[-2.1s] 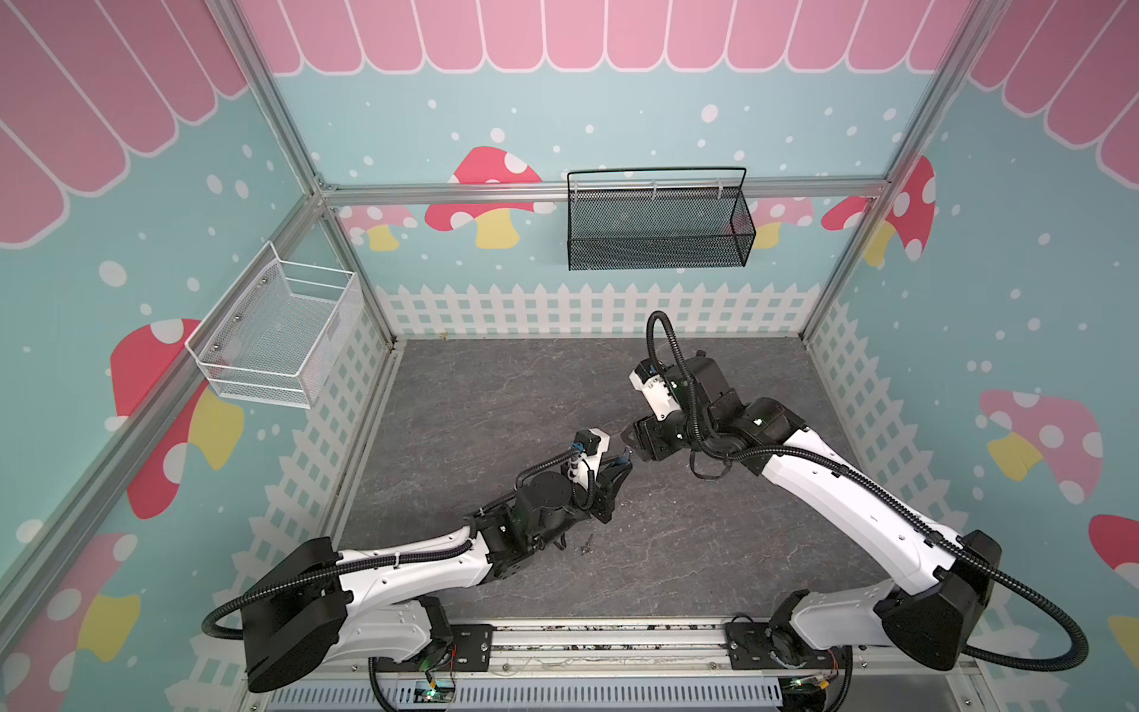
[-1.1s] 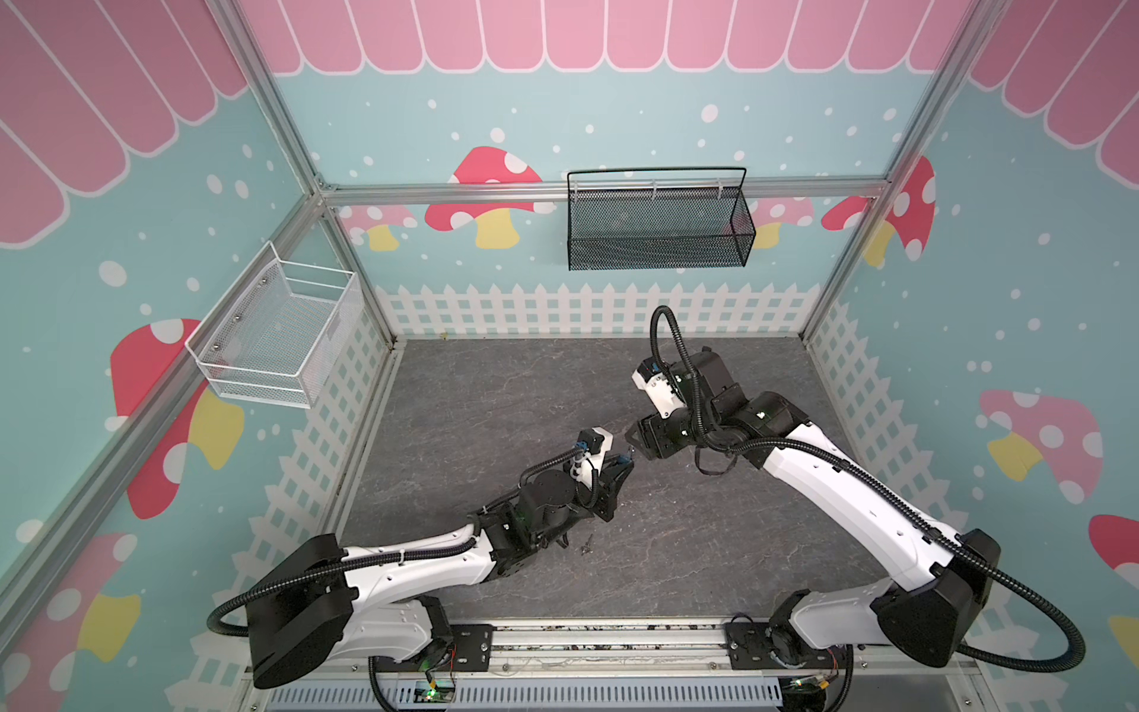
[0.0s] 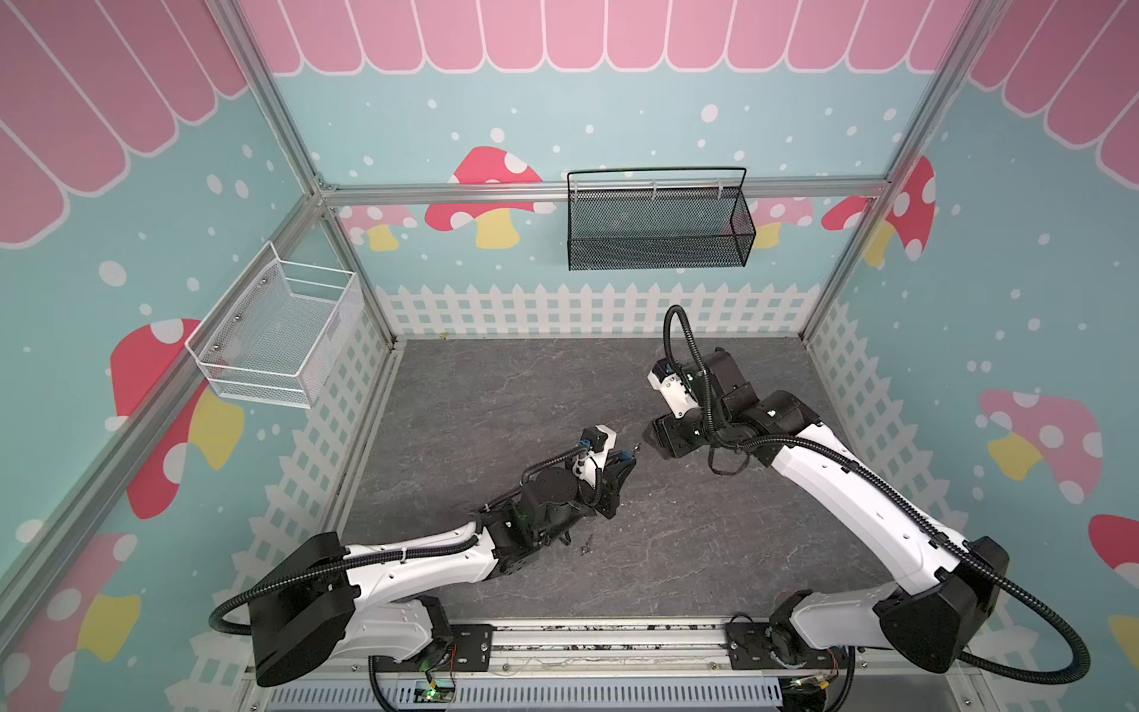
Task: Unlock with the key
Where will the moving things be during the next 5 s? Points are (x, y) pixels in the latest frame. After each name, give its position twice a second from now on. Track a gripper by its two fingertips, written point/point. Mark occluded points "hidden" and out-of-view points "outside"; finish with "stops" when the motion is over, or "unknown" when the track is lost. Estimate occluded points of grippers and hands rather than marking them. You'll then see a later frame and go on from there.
robot's left gripper: (626, 456)/(633, 461) (629, 454)/(636, 459) (631, 448)/(638, 453) (646, 432)/(654, 432) (633, 455)/(640, 455) (631, 465)/(638, 464) (615, 447)/(636, 441) (546, 456)/(569, 448) (515, 488)/(536, 480) (505, 490)/(526, 482) (503, 496)/(523, 487)
robot's right gripper: (645, 435)/(672, 426) (639, 433)/(665, 424) (655, 433)/(682, 426) (699, 437)/(732, 445) (704, 443)/(736, 453) (706, 454)/(738, 464) (699, 439)/(732, 448) (641, 477)/(673, 481) (591, 542)/(620, 544) (567, 542)/(591, 545) (578, 554)/(594, 556)

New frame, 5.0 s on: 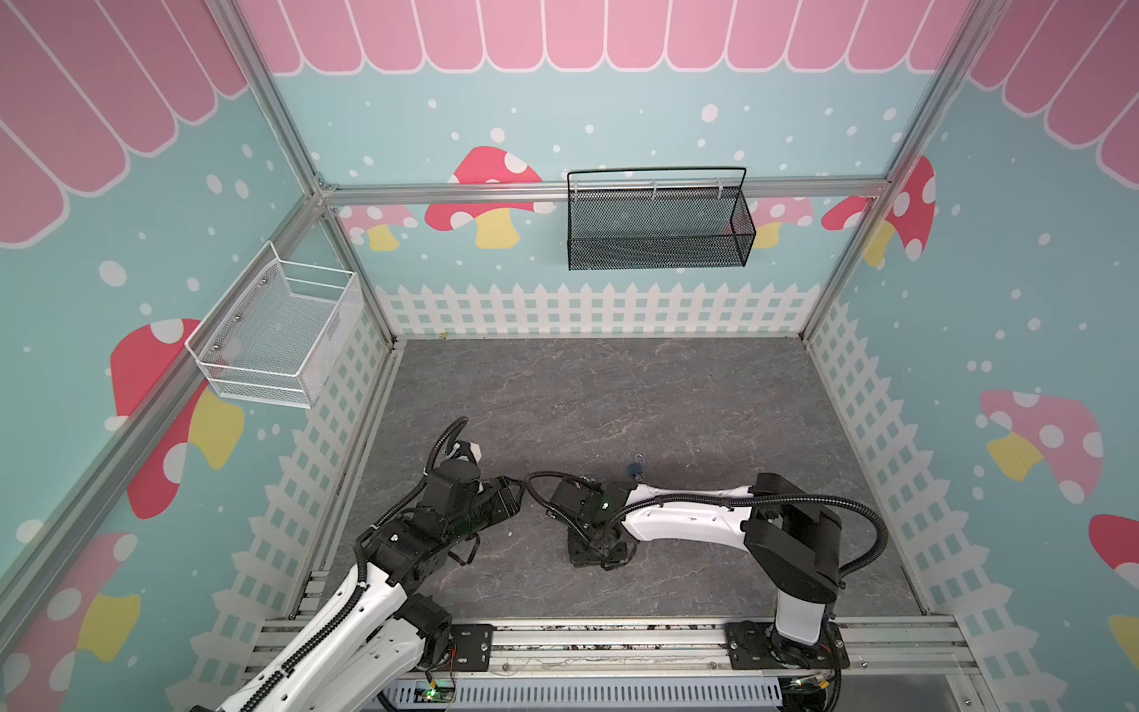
robot's left gripper: (503, 495)/(523, 486) (503, 497)/(523, 488) (507, 496)/(527, 487) (516, 499)/(533, 486) (531, 483)/(539, 463) (561, 455)/(562, 430) (575, 438)/(572, 409) (578, 434)/(573, 404) (578, 424)/(574, 405) (574, 418)/(573, 414) (571, 415)/(571, 414)
robot's right gripper: (578, 554)/(595, 556) (578, 551)/(589, 552) (585, 550)/(587, 551) (599, 544)/(599, 544) (600, 500)/(600, 500) (588, 451)/(588, 451) (579, 435)/(579, 435) stops

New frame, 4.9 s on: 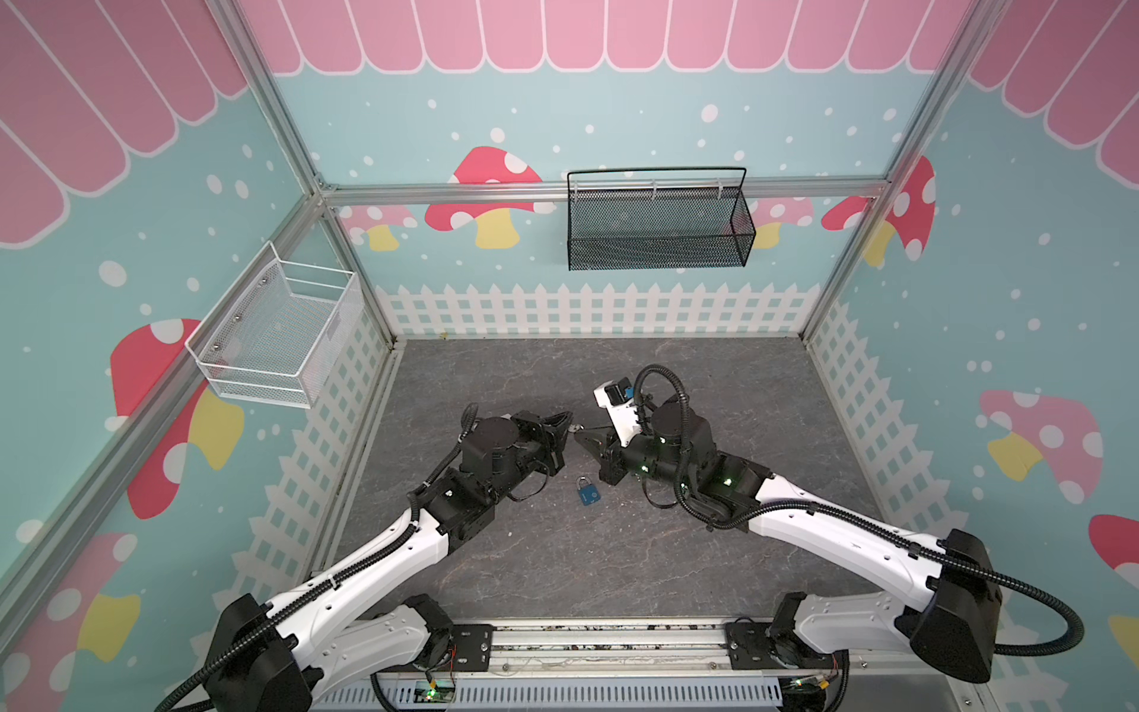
silver key with ring: (575, 427) (569, 409) (587, 390) (600, 381) (605, 378) (607, 379) (607, 382) (611, 387) (630, 422) (638, 471) (644, 489)
robot's left gripper: (571, 415)/(571, 415) (567, 395)/(567, 394) (583, 363)/(583, 363) (603, 355)/(603, 355) (610, 354)/(610, 354) (614, 354)/(614, 354) (613, 354)/(614, 353) (590, 348)/(600, 346) (573, 405)/(596, 395) (577, 480)/(606, 467) (574, 501)/(602, 486)
robot's right gripper: (577, 433)/(577, 433) (588, 434)/(602, 425) (619, 420)/(625, 418) (612, 402)/(615, 401) (608, 388)/(610, 387) (608, 384)/(609, 384) (609, 383)/(609, 383) (616, 389)/(616, 389) (638, 433)/(638, 433) (647, 486)/(647, 486) (649, 493)/(649, 493)

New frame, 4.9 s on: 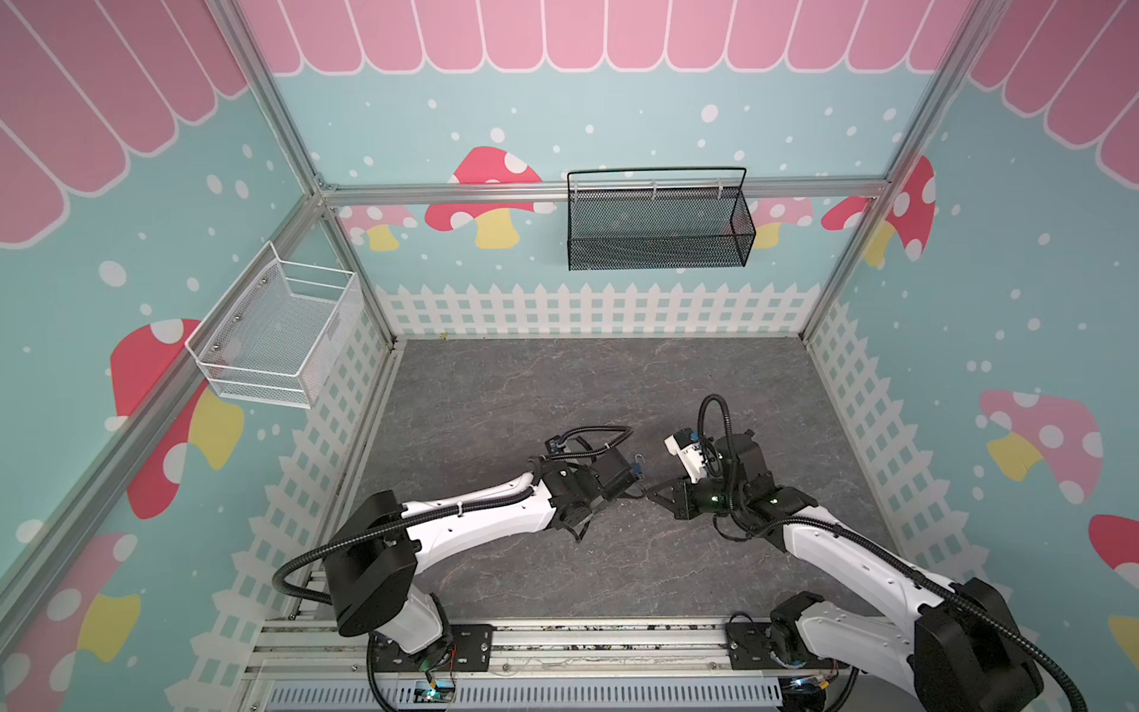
silver key with ring: (643, 490) (651, 486) (654, 487) (656, 488) (657, 488) (657, 488) (657, 488) (657, 488) (642, 485) (625, 481) (617, 470)
robot's left gripper: (573, 501)/(601, 486) (576, 501)/(606, 487) (583, 502)/(612, 490) (579, 502)/(603, 492) (579, 504)/(599, 495) (581, 502)/(599, 493) (581, 499)/(597, 491) (585, 494)/(596, 489) (593, 470)/(604, 464) (598, 452)/(610, 444) (594, 452)/(605, 444)
robot's right gripper: (648, 493)/(648, 493) (655, 488)/(655, 488) (656, 488)/(656, 488) (659, 488)/(659, 488) (659, 488)/(659, 488) (660, 488)/(660, 488) (660, 488)/(660, 488) (659, 490)/(659, 490) (650, 506)/(650, 506) (628, 489)/(628, 489) (619, 474)/(619, 474)

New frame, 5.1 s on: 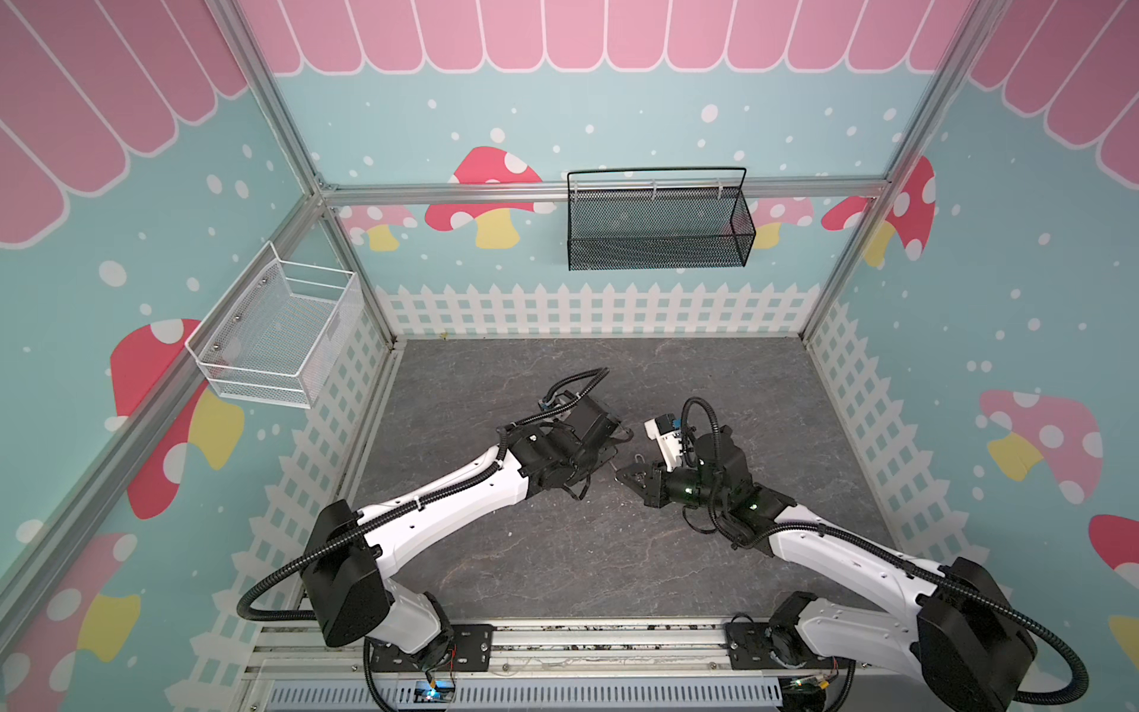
small blue padlock: hidden hidden hidden hidden hidden (635, 470) (635, 470) (635, 470) (635, 470) (635, 470) (655, 452)
large blue padlock: hidden hidden hidden hidden hidden hidden (602, 428) (606, 428) (608, 422) (632, 442) (667, 445)
silver key with ring: (616, 468) (609, 461) (607, 456) (609, 450) (616, 445) (610, 443) (611, 441) (615, 439) (619, 433) hidden hidden
robot's left gripper: (593, 452)/(604, 444) (592, 449)/(603, 440) (593, 444)/(604, 435) (596, 443)/(607, 435) (601, 443)/(612, 435) (600, 441)/(609, 431) (600, 439)/(608, 429) (603, 435)/(609, 424) (610, 428)/(614, 418) (596, 411)/(596, 410) (552, 430)/(552, 429)
robot's right gripper: (618, 473)/(618, 473) (613, 465)/(613, 465) (611, 458)/(611, 458) (610, 452)/(611, 452) (613, 447)/(614, 447) (613, 443)/(613, 443) (613, 441)/(613, 441) (615, 438)/(615, 438) (620, 433)/(620, 433) (622, 432)/(623, 441) (658, 435)/(667, 443)

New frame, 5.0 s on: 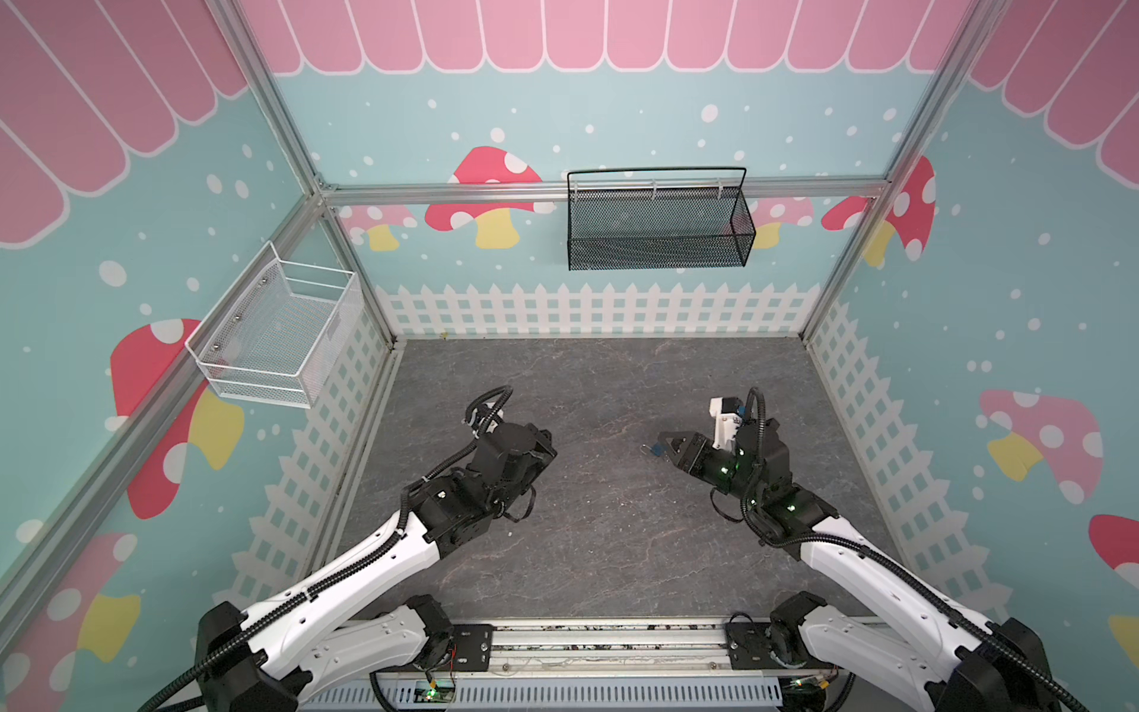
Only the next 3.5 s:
large blue padlock: (669, 445) (687, 447) stops
robot's left gripper: (549, 433)/(549, 433) (564, 434)/(569, 430) (569, 430)/(580, 424) (571, 433)/(585, 426) (524, 415)/(545, 404) (395, 446)/(438, 423) (420, 434)/(464, 421) (425, 425)/(469, 416)
robot's right gripper: (661, 435)/(670, 444) (686, 435)/(706, 445) (689, 434)/(712, 445) (687, 436)/(706, 443) (719, 406)/(750, 417) (784, 445)/(819, 464) (759, 424)/(803, 434) (735, 430)/(778, 428)

